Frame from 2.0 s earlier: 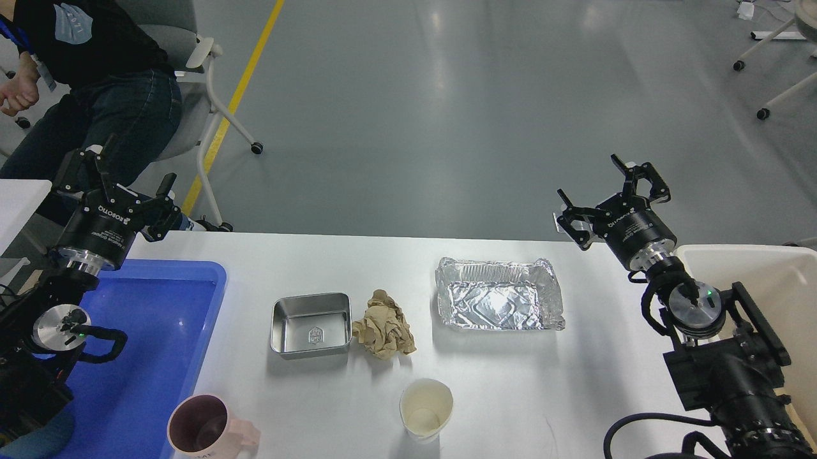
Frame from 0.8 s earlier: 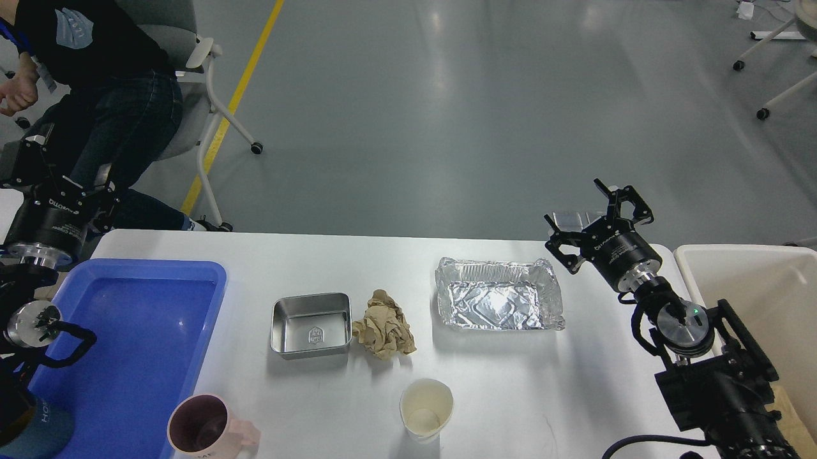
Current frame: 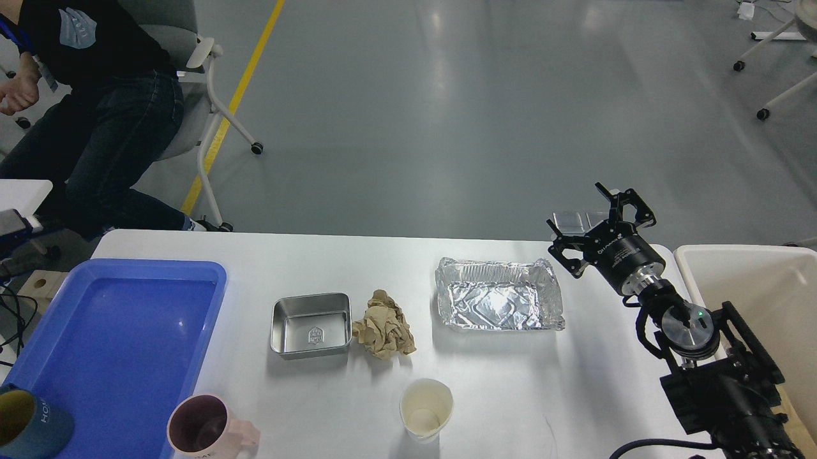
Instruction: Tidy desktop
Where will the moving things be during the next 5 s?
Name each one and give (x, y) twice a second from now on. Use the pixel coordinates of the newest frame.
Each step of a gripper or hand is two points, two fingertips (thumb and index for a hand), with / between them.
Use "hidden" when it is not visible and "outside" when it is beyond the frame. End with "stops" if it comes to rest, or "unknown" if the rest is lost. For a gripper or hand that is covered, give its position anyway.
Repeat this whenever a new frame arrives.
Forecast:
robot's left gripper: (61, 235)/(35, 267) outside outside outside (55, 273)/(6, 290) (86, 297)/(38, 304) (125, 357)/(77, 362) (125, 351)/(77, 356) (139, 345)/(91, 351) (174, 325)/(130, 328) (165, 248)/(121, 255)
robot's right gripper: (594, 180)/(550, 214) (610, 178)/(565, 212) (609, 173)/(565, 207) (615, 171)/(570, 206) (632, 168)/(586, 204) (647, 166)/(600, 203) (659, 163)/(613, 201) (683, 158)/(636, 197) (699, 155)/(651, 195) (717, 152)/(668, 193) (728, 159)/(678, 200)

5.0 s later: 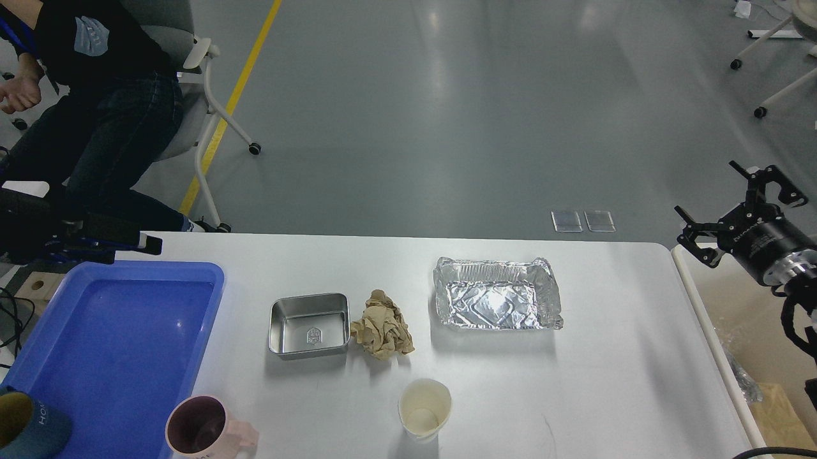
robot's left gripper: (167, 252)/(123, 259) (165, 167)/(126, 186) (112, 76)/(90, 118) outside/(78, 48) outside/(16, 35) outside outside/(9, 121) outside (4, 210)/outside (83, 275)/(24, 275) (152, 356)/(101, 353)
robot's right gripper: (728, 159)/(678, 200) (761, 150)/(706, 191) (747, 157)/(695, 198) (756, 179)/(705, 220) (762, 180)/(711, 222) (762, 177)/(711, 220) (777, 184)/(727, 228) (779, 186)/(728, 230) (798, 178)/(747, 223) outside/(785, 210) outside/(781, 213)

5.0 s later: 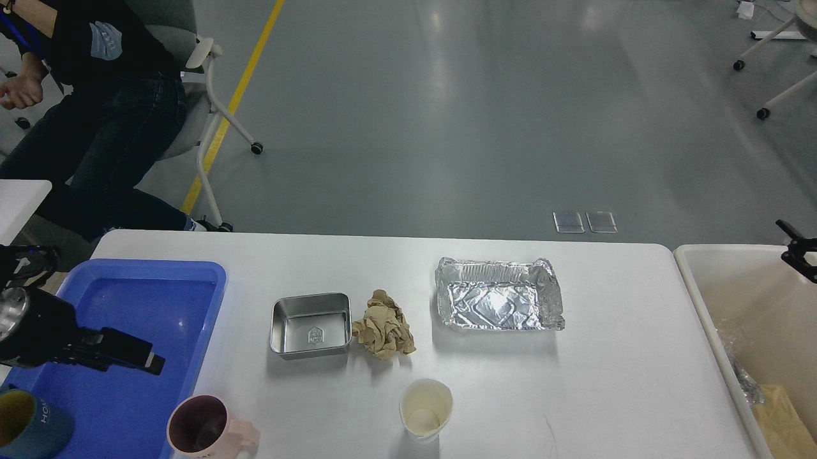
hand on the left: (1, 91)/(6, 103) (3, 91)/(8, 103) (3, 91)/(8, 103) (3, 91)/(9, 103) (4, 91)/(9, 103) (8, 91)/(13, 105) (16, 94)/(22, 109) (32, 127)/(41, 138) (66, 149)/(63, 157) (69, 161)/(65, 168) (70, 170)/(66, 176)
hand on the right: outside outside outside outside outside outside outside (70, 23)/(66, 17) (101, 65)/(97, 59) (150, 203)/(141, 211) (188, 351)/(196, 386)
robot's left gripper: (159, 359)/(108, 357) (183, 360)/(136, 356) (183, 364)/(135, 362) (176, 391)/(127, 388) (166, 397)/(114, 392) (154, 404)/(100, 398) (149, 417)/(95, 410) (151, 418)/(96, 411) (152, 407)/(98, 401) (162, 413)/(108, 406) (177, 413)/(127, 404)
robot's right gripper: outside/(781, 213) outside/(786, 215) outside/(794, 213) outside/(793, 214) outside/(793, 216) outside/(789, 218) outside/(787, 223) outside/(781, 227) outside/(781, 227) outside/(783, 229) outside/(784, 234)

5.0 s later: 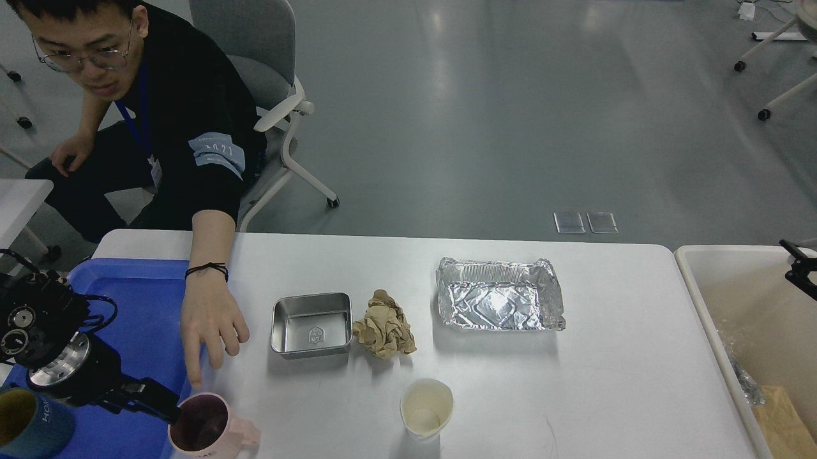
pink mug: (211, 427) (209, 420) (209, 406) (204, 415) (204, 415) (208, 406) (209, 407) (209, 408) (209, 409) (200, 411) (210, 359)
hand on the left: (70, 170)/(66, 176) (70, 172)/(66, 178) (70, 172)/(66, 179) (70, 172)/(66, 179) (70, 172)/(66, 179) (70, 172)/(66, 179) (70, 172)/(66, 179) (71, 171)/(67, 179) (71, 171)/(68, 179) (82, 149)/(89, 159) (66, 100)/(73, 116)
hand on the right: (188, 351)/(197, 386) (186, 363)/(189, 389) (190, 353)/(193, 375) (194, 359)/(199, 386) (198, 360)/(201, 386) (200, 356)/(204, 379) (190, 321)/(196, 334) (163, 223)/(162, 236) (146, 164)/(142, 177) (102, 149)/(103, 162) (68, 100)/(51, 103)
robot's left gripper: (177, 413)/(127, 404) (182, 411)/(137, 402) (190, 410)/(145, 401) (185, 406)/(135, 396) (180, 397)/(129, 389) (188, 398)/(138, 389) (193, 403)/(147, 394) (198, 405)/(168, 398) (188, 403)/(184, 401) (174, 402)/(174, 402) (185, 349)/(185, 349)
robot's right gripper: outside/(784, 233) outside/(778, 237) outside/(779, 239) outside/(772, 241) outside/(771, 241) outside/(775, 247) outside/(766, 250) (816, 207)/(765, 250) (816, 208)/(765, 252) (813, 211)/(761, 255) (811, 213)/(760, 256)

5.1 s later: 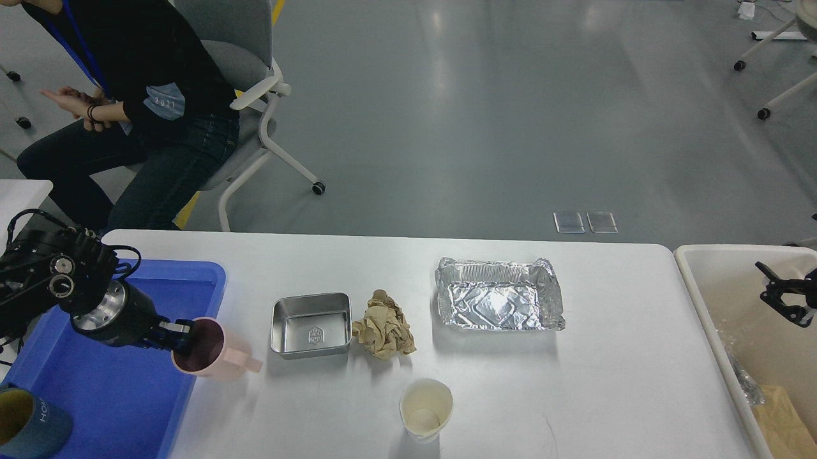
pink mug: (212, 348) (211, 201) (142, 83) (122, 149) (67, 255) (119, 302) (176, 333) (144, 332) (137, 349) (134, 372) (133, 390)
hand on the left: (63, 91)/(69, 108) (47, 55)/(54, 76) (47, 44)/(54, 65) (45, 37)/(55, 62) stops
hand on the right: (63, 91)/(42, 92) (47, 56)/(23, 55) (49, 45)/(25, 43) (49, 36)/(24, 36) stops
robot's left gripper: (188, 339)/(188, 339) (191, 207)/(191, 207) (133, 105)/(133, 105) (111, 175)/(111, 175) (32, 262)/(32, 262) (84, 303)/(84, 303) (144, 322)/(144, 322) (113, 320)/(113, 320) (100, 343)/(100, 343) (96, 364)/(96, 364) (102, 383)/(102, 383)
robot's right gripper: (810, 213)/(759, 256) (802, 216)/(753, 260) (797, 230)/(750, 273) (802, 232)/(755, 275) (812, 222)/(762, 265) (812, 222)/(762, 265) outside/(780, 258) stops

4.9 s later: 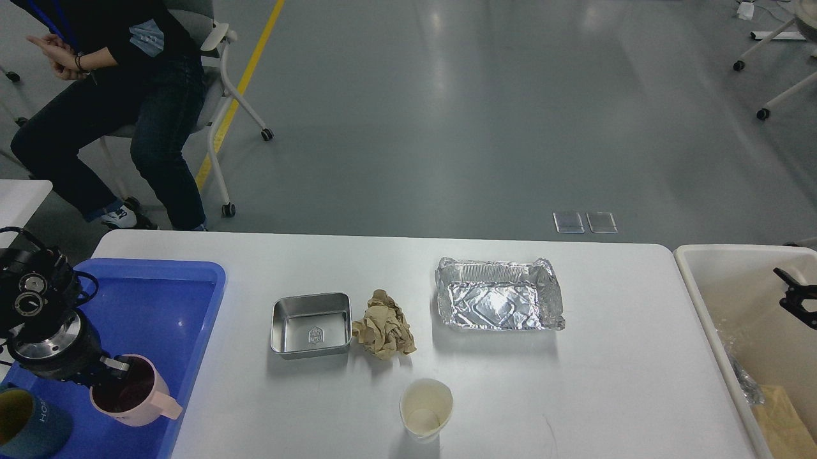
pink mug: (133, 390) (133, 389) (127, 390) (98, 400) (102, 408) (94, 417) stops
robot's left gripper: (102, 381)/(102, 381) (101, 389)/(99, 389) (97, 382)/(96, 382) (66, 395)/(64, 394) (71, 401)/(66, 400) (72, 402)/(59, 401) (123, 336)/(67, 341) (131, 221)/(79, 247) (157, 179)/(124, 220) (112, 121)/(97, 174) outside/(108, 62)
robot's right gripper: outside/(778, 262) outside/(777, 263) outside/(777, 261) outside/(774, 259) outside/(775, 261) outside/(774, 262) outside/(773, 261) outside/(772, 266) (811, 232)/(765, 277) (811, 247)/(766, 292) (812, 264)/(770, 309)

